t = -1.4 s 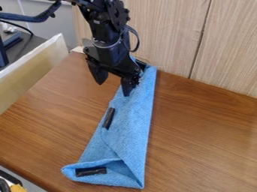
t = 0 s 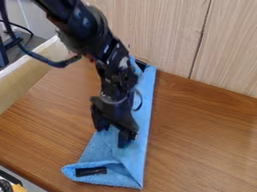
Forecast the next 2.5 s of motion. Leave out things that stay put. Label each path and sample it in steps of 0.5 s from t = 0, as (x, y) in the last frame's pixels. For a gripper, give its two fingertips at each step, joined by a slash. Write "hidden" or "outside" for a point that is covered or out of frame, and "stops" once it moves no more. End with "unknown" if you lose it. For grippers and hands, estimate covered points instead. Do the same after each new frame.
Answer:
blue folded cloth: (120, 134) (122, 131) (129, 132) (142, 137) (155, 142) (166, 146)
black robot gripper: (99, 131)/(121, 148) (102, 130)/(125, 146) (109, 129)/(132, 145) (121, 129)/(144, 146) (132, 129)/(157, 147) (142, 129)/(167, 148)

